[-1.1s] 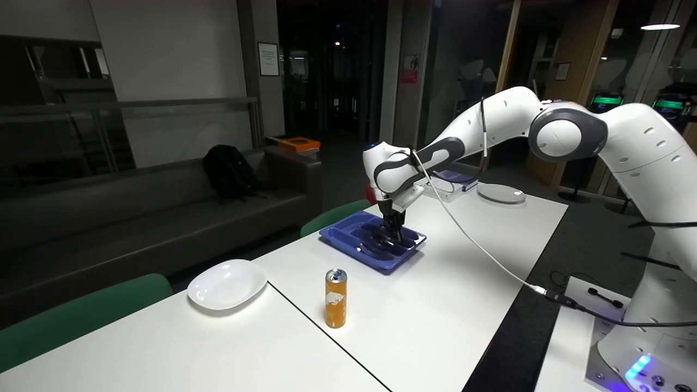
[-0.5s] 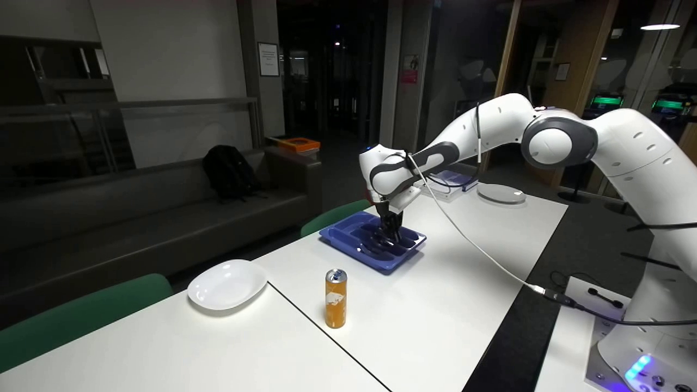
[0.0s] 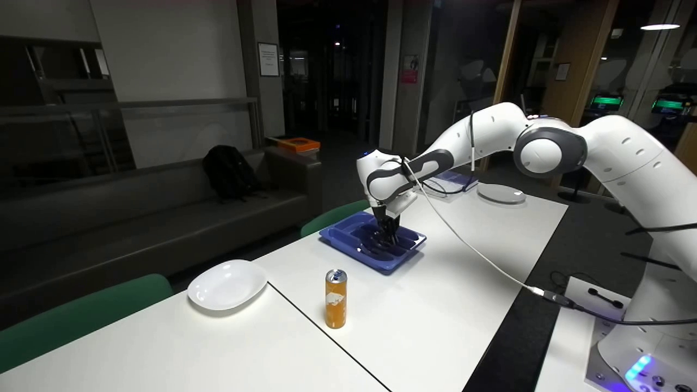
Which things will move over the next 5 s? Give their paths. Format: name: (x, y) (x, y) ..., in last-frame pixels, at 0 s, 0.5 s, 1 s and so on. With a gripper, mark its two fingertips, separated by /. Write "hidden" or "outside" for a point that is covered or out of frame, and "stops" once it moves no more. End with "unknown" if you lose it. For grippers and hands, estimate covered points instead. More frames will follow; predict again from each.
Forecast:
gripper: (395, 242)/(394, 244) (391, 240)/(390, 241) (389, 240)/(387, 242) (387, 241)/(385, 242) (388, 240)/(386, 242) (388, 240)/(386, 242) (389, 242)/(387, 244) (391, 241)/(385, 247) (394, 235)/(381, 248) (386, 221)/(373, 233) (395, 200)/(379, 209)

